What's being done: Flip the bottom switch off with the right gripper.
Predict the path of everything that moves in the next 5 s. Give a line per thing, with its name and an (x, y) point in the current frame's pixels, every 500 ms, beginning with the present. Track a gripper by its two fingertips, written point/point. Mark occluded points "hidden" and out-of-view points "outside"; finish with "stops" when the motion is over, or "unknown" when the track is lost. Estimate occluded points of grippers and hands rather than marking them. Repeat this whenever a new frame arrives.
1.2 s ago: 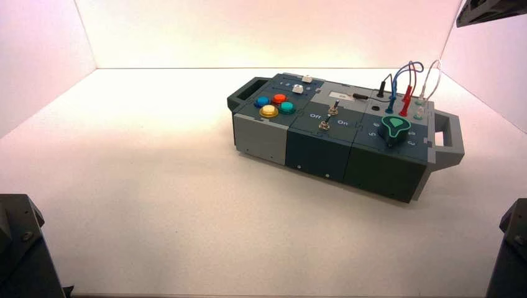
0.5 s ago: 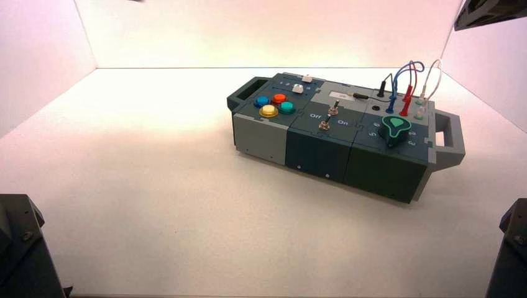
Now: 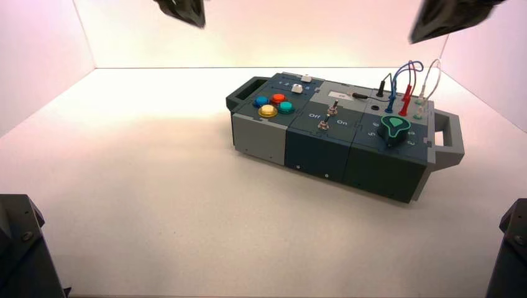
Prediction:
robot's left gripper: (321, 17)/(321, 17) (272, 53)/(272, 53) (267, 67)/(267, 67) (274, 72)/(274, 72) (275, 78)/(275, 78) (272, 84)/(272, 84) (271, 87)/(270, 87) stops
robot's right gripper: (427, 29)/(428, 29) (419, 29)/(419, 29) (428, 21)/(428, 21) (428, 28)/(429, 28) (426, 31)/(427, 31) (403, 65)/(403, 65) (371, 89)/(372, 89) (360, 109)/(361, 109) (344, 115)/(344, 115) (335, 117)/(336, 117) (334, 118)/(334, 118)

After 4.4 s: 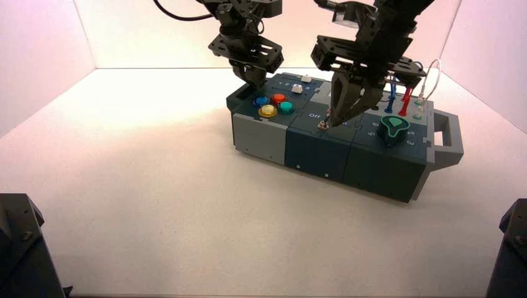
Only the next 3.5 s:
robot's left gripper: (270, 90)/(269, 90) (269, 90)/(269, 90) (269, 91)/(269, 90) (270, 91)/(270, 91) (270, 92)/(270, 92) (271, 93)/(271, 93) (277, 80)/(277, 80) unknown
robot's right gripper: (336, 115)/(336, 115) (334, 119)/(334, 119) (332, 117)/(333, 117) (330, 120)/(331, 120) (329, 115)/(329, 115) (329, 112)/(329, 112) (347, 83)/(347, 83) unknown

